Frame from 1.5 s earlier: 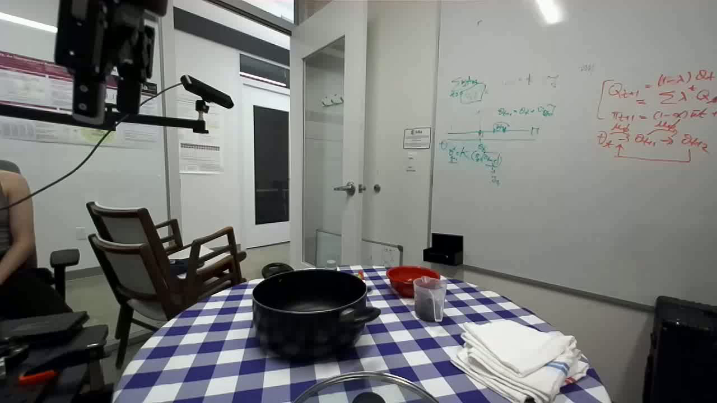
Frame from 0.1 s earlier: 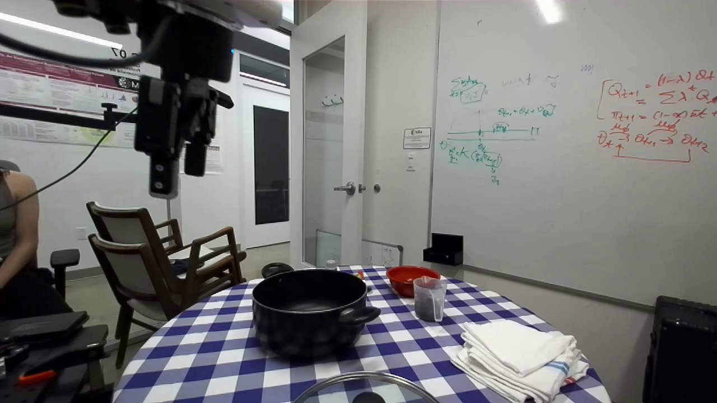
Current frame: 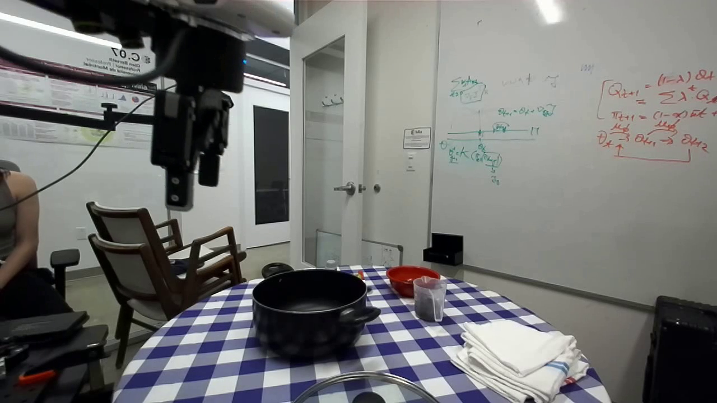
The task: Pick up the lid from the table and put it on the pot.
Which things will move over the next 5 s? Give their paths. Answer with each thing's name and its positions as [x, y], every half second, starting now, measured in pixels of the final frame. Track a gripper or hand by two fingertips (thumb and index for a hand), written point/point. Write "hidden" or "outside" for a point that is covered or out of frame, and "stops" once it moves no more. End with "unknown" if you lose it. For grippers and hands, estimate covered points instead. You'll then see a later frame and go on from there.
glass lid with black knob: [366, 402] [366, 402] [366, 402] [366, 402] [366, 402] [366, 402] [366, 402] [363, 402] [345, 390] [323, 343] [301, 297]
white VR controller: hidden hidden hidden [8, 287] [8, 295] [7, 297] [5, 294] hidden hidden [8, 214] [30, 224]
human hand: outside outside outside [5, 282]/[21, 295] [5, 291]/[21, 302] [4, 293]/[20, 303] [2, 290]/[17, 301] outside outside [8, 207]/[21, 218] [30, 217]/[45, 226]
gripper: [176, 210]/[205, 189] [279, 293]/[295, 262] [314, 356]/[325, 320] [327, 396]/[335, 355] outside/[349, 379] outside/[365, 396] outside outside outside/[351, 383] [321, 313]/[327, 298] [299, 251]/[299, 243]

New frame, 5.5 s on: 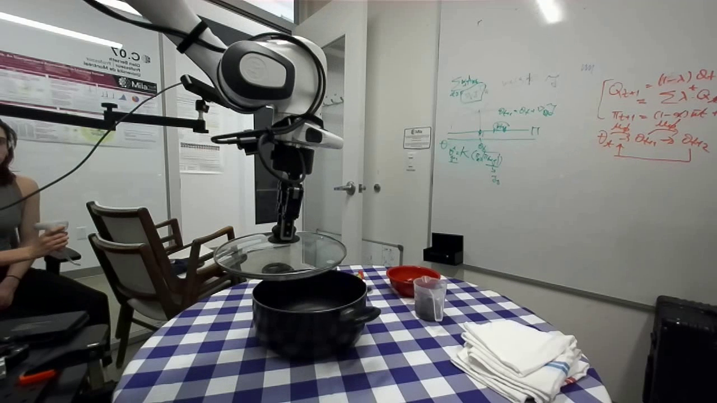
glass lid with black knob: [280, 254] [278, 257] [286, 267] [299, 276] [310, 282] [311, 284] stops
white VR controller: [52, 233] [63, 244] [68, 250] [70, 252] [70, 252] [67, 255] [64, 257] [61, 259] [58, 262] stops
human hand: [52, 227]/[67, 233] [64, 239]/[77, 245] [70, 246]/[82, 251] [72, 249]/[84, 254] [72, 249]/[85, 254] [69, 251]/[82, 257] [67, 253]/[81, 258] [62, 256]/[77, 262] [57, 259]/[72, 265] stops
gripper: [286, 240]/[283, 234] [282, 243]/[277, 238] [292, 254]/[286, 249] [306, 265]/[300, 260] [317, 269]/[310, 264] [317, 272]/[311, 267] stops

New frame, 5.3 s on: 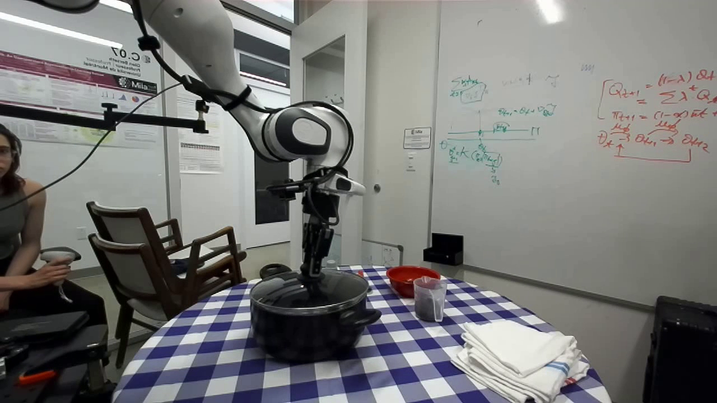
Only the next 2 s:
white VR controller: [57, 263] [57, 262] [56, 261] [44, 258] [31, 254]
human hand: [55, 262]/[69, 268] [54, 261]/[69, 266] [54, 260]/[69, 264] [43, 256]/[60, 261] [30, 251]/[49, 257]

